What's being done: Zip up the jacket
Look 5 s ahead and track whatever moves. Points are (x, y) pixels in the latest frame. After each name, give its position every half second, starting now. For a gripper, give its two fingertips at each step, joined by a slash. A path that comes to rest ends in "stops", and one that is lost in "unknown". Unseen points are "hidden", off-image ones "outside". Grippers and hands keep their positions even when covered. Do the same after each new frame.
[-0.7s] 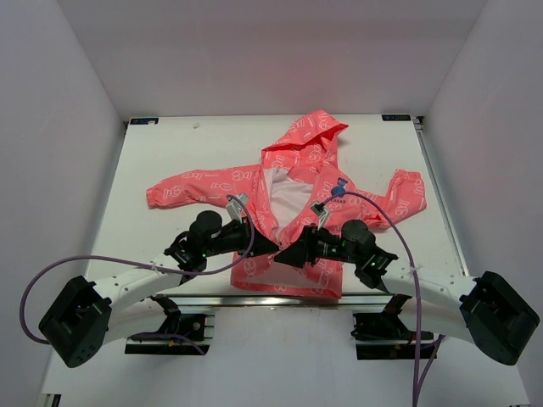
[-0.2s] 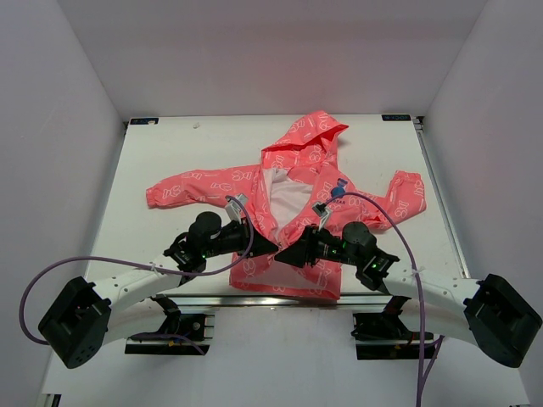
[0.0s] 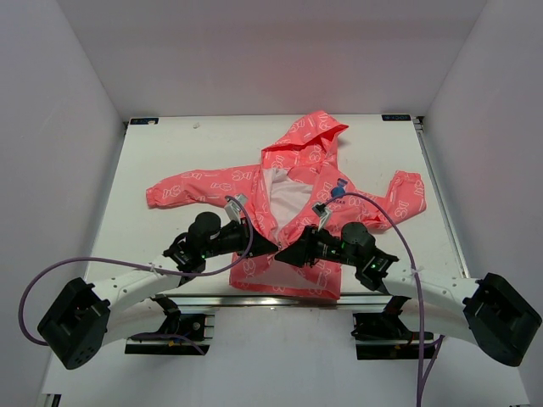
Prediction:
robot's left gripper: (277, 247)/(277, 247) (277, 248)/(277, 248) (277, 248)/(277, 248) (275, 251)/(275, 251) (272, 247)/(272, 247) (271, 250)/(271, 250) (249, 241)/(272, 245) (259, 232)/(279, 240) (270, 231)/(270, 231) (277, 241)/(277, 241) (276, 249)/(276, 249)
robot's right gripper: (275, 256)/(279, 254) (274, 257)/(276, 256) (275, 254)/(275, 254) (274, 252)/(274, 252) (272, 241)/(272, 241) (274, 237)/(274, 237) (273, 218)/(273, 218) (273, 224)/(273, 224) (273, 220)/(273, 220) (283, 210)/(283, 210) (283, 208)/(283, 208)

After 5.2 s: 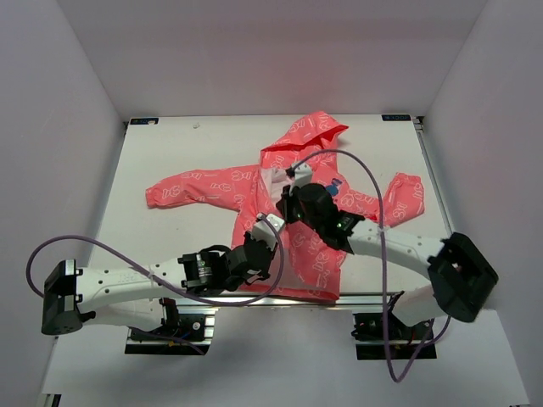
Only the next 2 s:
pink hooded jacket: (290, 207) (284, 208) (281, 205) (279, 209) (278, 210)
robot's left gripper: (275, 253)/(275, 253) (268, 269)/(268, 269) (259, 274)/(259, 275) (228, 239)/(258, 238) (178, 180)/(204, 166)
robot's right gripper: (279, 202)/(279, 202) (303, 146)/(303, 146) (292, 139)/(304, 137) (327, 134)/(353, 135) (369, 189)/(396, 199)

